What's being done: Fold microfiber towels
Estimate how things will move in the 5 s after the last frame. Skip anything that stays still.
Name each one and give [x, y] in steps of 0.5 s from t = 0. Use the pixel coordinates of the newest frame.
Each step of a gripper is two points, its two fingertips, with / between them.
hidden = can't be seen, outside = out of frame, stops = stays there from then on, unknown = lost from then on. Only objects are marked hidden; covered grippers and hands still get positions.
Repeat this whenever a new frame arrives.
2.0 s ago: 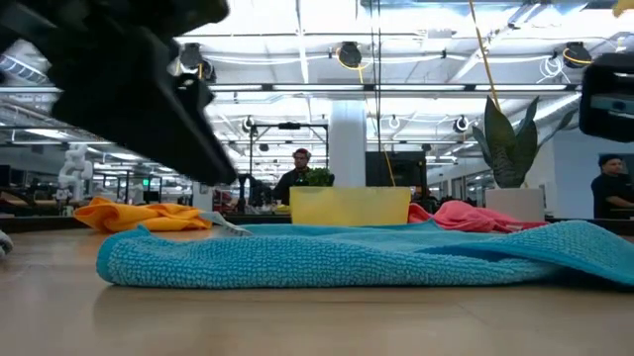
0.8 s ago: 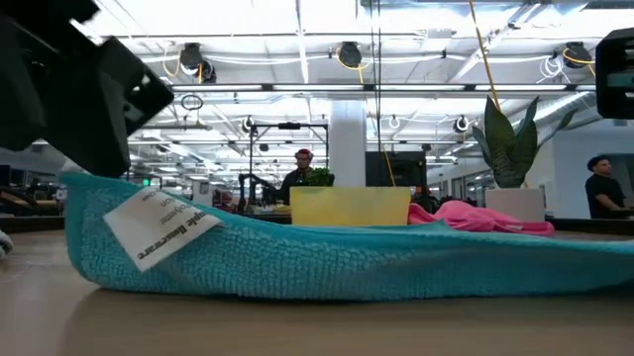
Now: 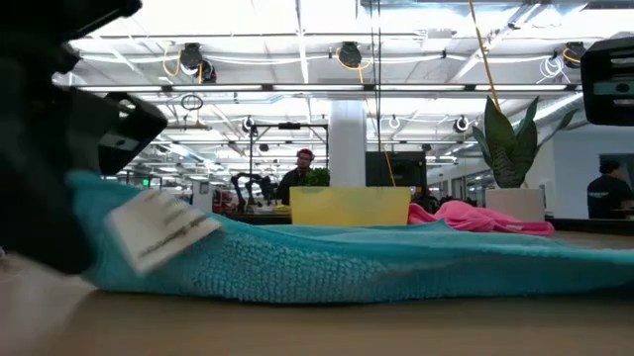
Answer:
blue microfiber towel: [345, 252] [332, 158] [327, 163] [310, 213] [318, 215] [335, 211] [352, 208] [357, 218] [362, 227] [363, 232] [370, 237]
robot's left gripper: [91, 253]/[72, 257] outside [116, 23]/[114, 21] [157, 150]/[157, 151] [156, 146]/[155, 146] [172, 79]/[171, 78] [200, 123]/[200, 122] [203, 144]/[203, 144] [211, 196]/[212, 196] [209, 193]/[209, 193] [216, 226]/[217, 227]
robot's right gripper: outside outside outside [408, 138]/[408, 138] [494, 105]/[494, 105] outside [452, 103]/[452, 103] [455, 121]/[455, 121] [464, 170]/[464, 170] [464, 168]/[464, 168] [459, 180]/[459, 180]

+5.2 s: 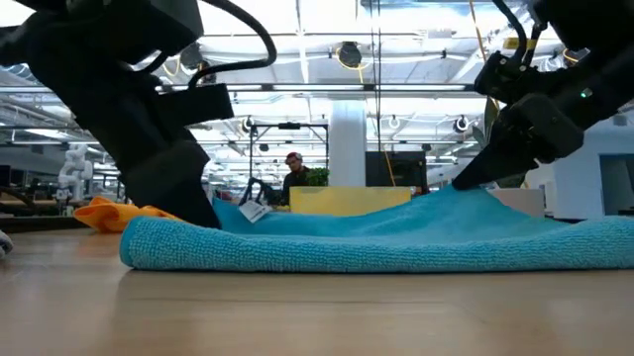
blue microfiber towel: [374, 239] [370, 215] [371, 217] [374, 235] [381, 163] [367, 216] [368, 206] [384, 194] [376, 227] [371, 221] [380, 201]
robot's left gripper: [217, 229]/[217, 230] [180, 150]/[178, 150] [219, 190]/[220, 190] [228, 198]/[229, 198] [175, 38]/[174, 36] [208, 162]/[208, 162] [209, 153]/[209, 152] [206, 79]/[205, 79] [218, 177]/[219, 177] [209, 155]/[209, 155] [221, 191]/[221, 191]
robot's right gripper: [457, 181]/[457, 181] [628, 126]/[627, 126] [467, 173]/[467, 173] [460, 182]/[460, 182] outside [466, 138]/[466, 138] [476, 118]/[476, 118] [489, 53]/[489, 53] [453, 147]/[453, 147] [451, 144]/[451, 144] [453, 169]/[453, 169]

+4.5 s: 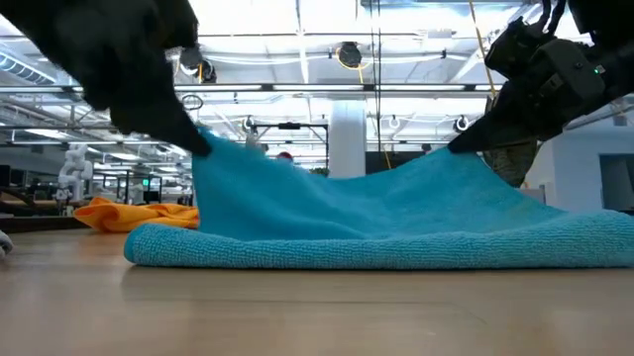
blue microfiber towel: [371, 221] [380, 201] [388, 181] [378, 178] [367, 207] [369, 221] [375, 224] [382, 231] [389, 238] [391, 241] [385, 242]
robot's left gripper: [209, 155]/[209, 155] [221, 191]/[221, 191] [229, 175]/[229, 175] [140, 4]/[139, 3] [207, 158]/[207, 158] [223, 167]/[223, 167] [234, 190]/[234, 190] [235, 213]/[235, 213] [225, 221]/[230, 223] [249, 204]/[258, 204] [252, 247]/[261, 249]
robot's right gripper: [451, 144]/[451, 144] [453, 169]/[453, 169] [453, 145]/[453, 145] outside [477, 151]/[477, 151] [497, 135]/[497, 135] [464, 189]/[464, 189] [461, 207]/[461, 207] [461, 207]/[461, 207] [457, 168]/[453, 174] [459, 229]/[459, 229]

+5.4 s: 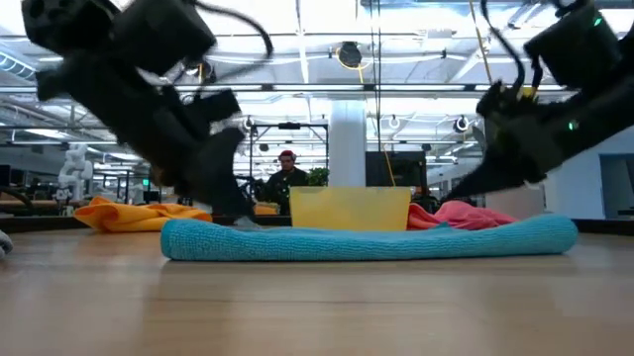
blue microfiber towel: [369, 241] [360, 242] [351, 243] [347, 243] [340, 243] [339, 246] [342, 249] [386, 260] [362, 257] [339, 257] [339, 258]
robot's left gripper: [243, 214]/[251, 215] [239, 237]/[247, 241] [212, 226]/[219, 225] [247, 211]/[254, 210] [200, 238]/[203, 237] [276, 162]/[281, 154] [253, 256]/[260, 256] [287, 158]/[293, 143] [246, 249]/[255, 250] [243, 220]/[250, 222] [249, 215]/[256, 219]
robot's right gripper: [450, 192]/[450, 192] [480, 208]/[480, 208] [470, 212]/[470, 212] [503, 214]/[503, 214] [485, 226]/[485, 226] [459, 161]/[459, 161] [470, 257]/[470, 257] [451, 119]/[451, 119] [426, 208]/[426, 208] [454, 221]/[454, 221] [473, 224]/[473, 224]

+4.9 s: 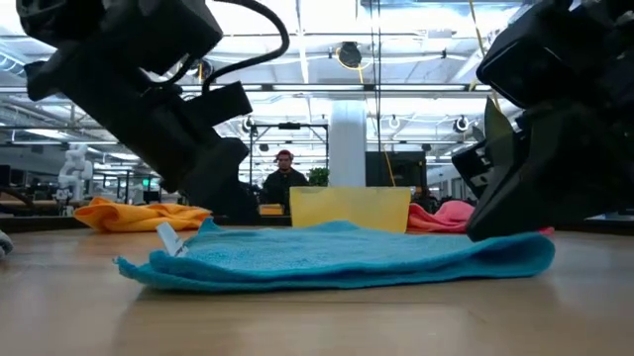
blue microfiber towel: [339, 258] [339, 257] [339, 257] [339, 257] [339, 257] [340, 257] [343, 257] [346, 256] [345, 256] [326, 259] [306, 264]
robot's left gripper: [250, 216]/[258, 220] [248, 185]/[253, 190] [224, 157]/[216, 158] [185, 185]/[146, 190] [190, 224]/[149, 235] [195, 273]/[154, 291] [207, 255]/[175, 269] [232, 236]/[212, 248] [216, 209]/[215, 209] [151, 212]/[143, 214] [110, 250]/[72, 256]
robot's right gripper: [478, 233]/[478, 233] [446, 115]/[446, 115] [342, 169]/[330, 166] [365, 235]/[345, 221] [363, 232]/[344, 219] [361, 234]/[343, 222] [361, 235]/[343, 222] [361, 235]/[343, 222] [351, 186]/[336, 179] [374, 197]/[357, 190] [376, 200]/[359, 193]

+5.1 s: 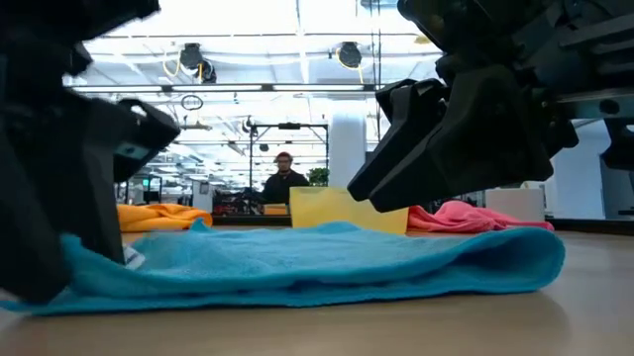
blue microfiber towel: [302, 265] [243, 258] [284, 258] [325, 257] [342, 258] [342, 258] [344, 257] [339, 257] [325, 258] [320, 257] [325, 254]
robot's left gripper: [99, 274]/[37, 286] [70, 218]/[4, 218] [179, 254]/[156, 266] [199, 203]/[164, 208] [196, 254]/[122, 292] [187, 246]/[130, 279] [188, 263]/[139, 293] [178, 252]/[111, 293] [189, 251]/[78, 318] [149, 223]/[26, 280] [209, 236]/[125, 288]
robot's right gripper: [376, 200]/[359, 193] [369, 198]/[354, 193] [373, 252]/[367, 246] [417, 193]/[402, 189] [577, 222]/[506, 206] [587, 261]/[515, 231] [592, 292]/[524, 255] [522, 267]/[519, 265] [514, 262]/[513, 261] stops

